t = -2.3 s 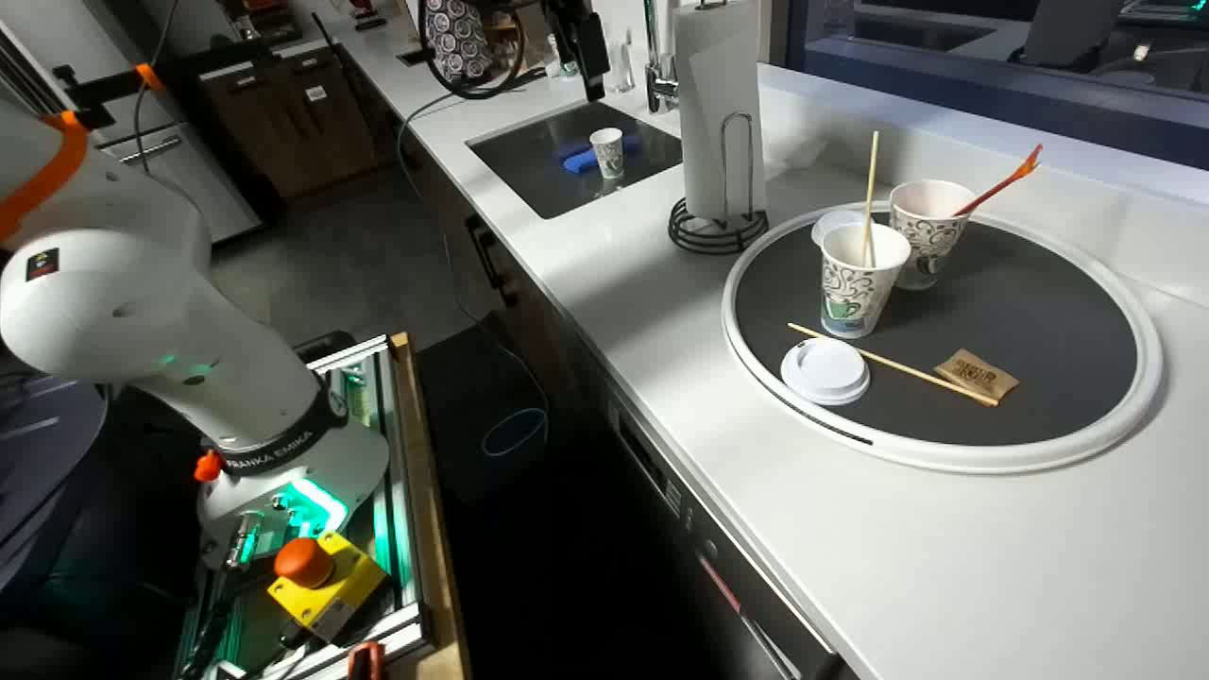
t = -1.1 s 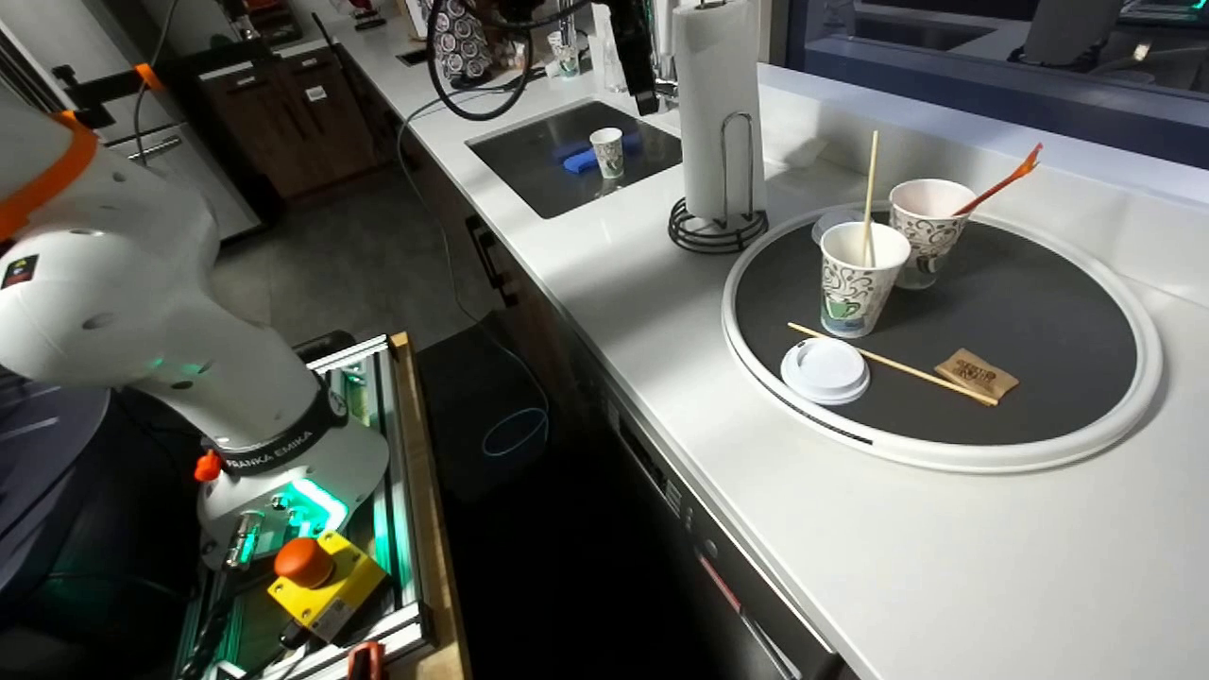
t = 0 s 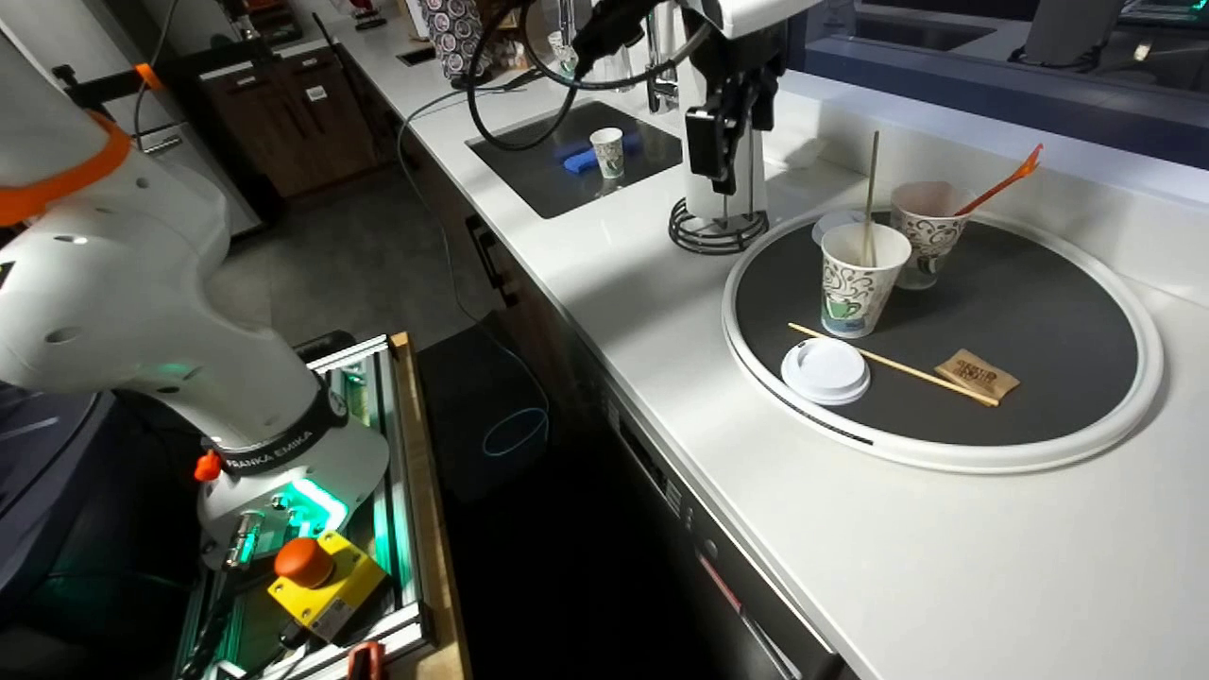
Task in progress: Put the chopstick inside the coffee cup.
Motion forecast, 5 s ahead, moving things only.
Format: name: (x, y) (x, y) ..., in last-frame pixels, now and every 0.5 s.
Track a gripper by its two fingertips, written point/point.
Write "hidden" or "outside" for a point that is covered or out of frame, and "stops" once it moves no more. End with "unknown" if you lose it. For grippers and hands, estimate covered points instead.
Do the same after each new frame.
gripper: (726, 190)/(759, 132) (794, 256)/(838, 195) (831, 265)/(871, 204) (861, 305)/(905, 245) (889, 328)/(934, 267) (905, 348)/(946, 286) (901, 367)/(938, 308) (911, 399)/(936, 359) (942, 381)/(961, 349) (940, 379)/(950, 361) (937, 384)/(946, 368)

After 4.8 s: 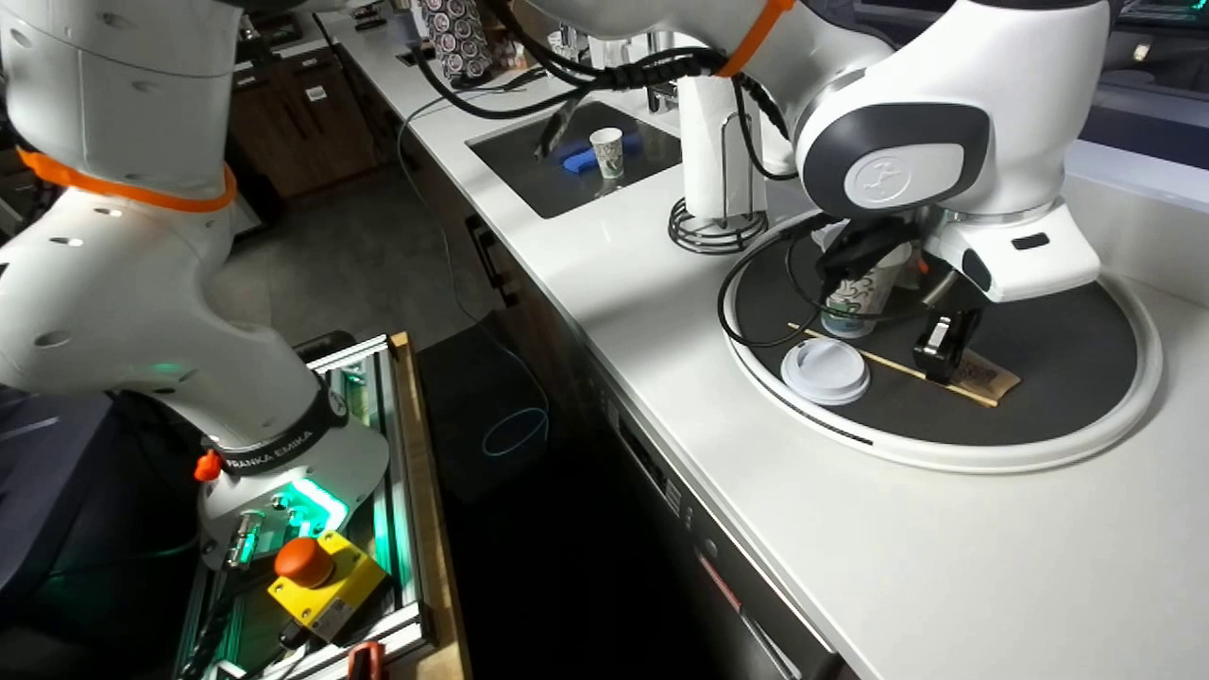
wooden chopstick: (892, 363) (892, 363) (895, 365) (909, 360) (965, 298) (1030, 213) (1061, 127) (1064, 113) (1054, 67) (979, 82) (956, 108)
gripper: (936, 383)/(946, 367) (938, 385)/(946, 370) (935, 391)/(944, 377) (943, 386)/(945, 383) (1014, 351)/(1017, 347) (1095, 233)/(1096, 228) outside outside outside (1030, 32)/(1027, 30) (1003, 67)/(1001, 65)

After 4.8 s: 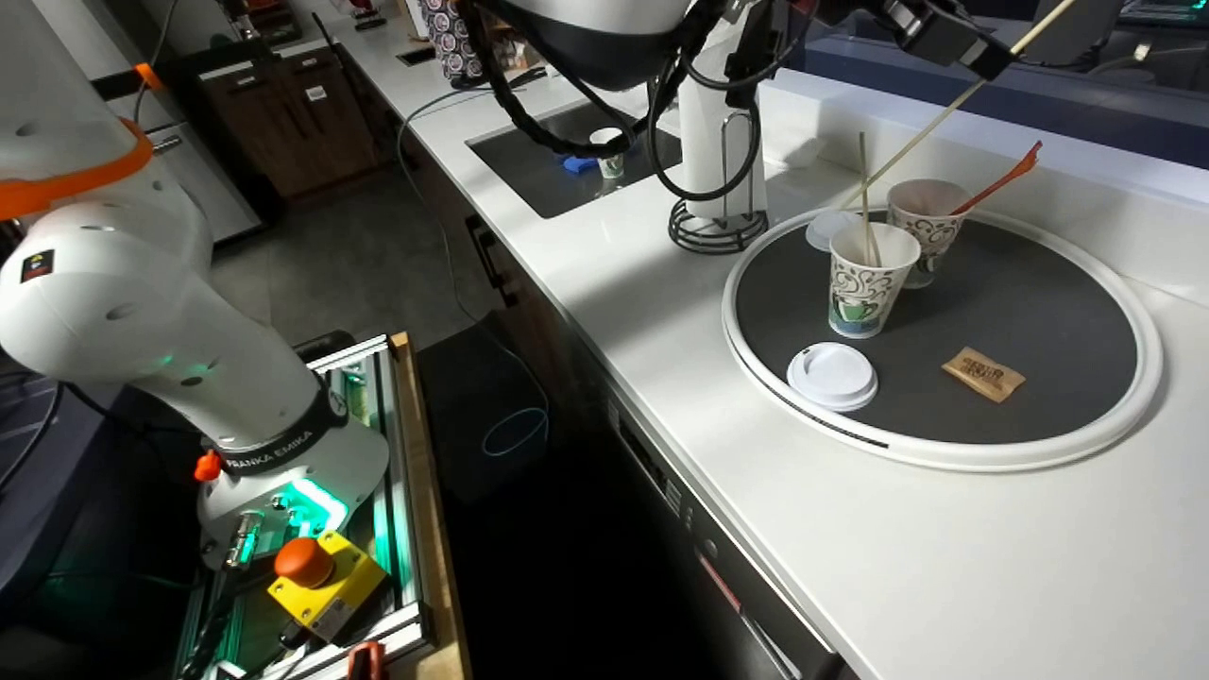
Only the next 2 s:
wooden chopstick: (952, 108) (961, 108) (943, 155) (923, 206) (903, 257)
gripper: (1004, 65)/(1002, 63) (1012, 59)/(1011, 58) (1001, 88)/(1000, 86) (971, 143)/(970, 141) (987, 136)/(982, 120)

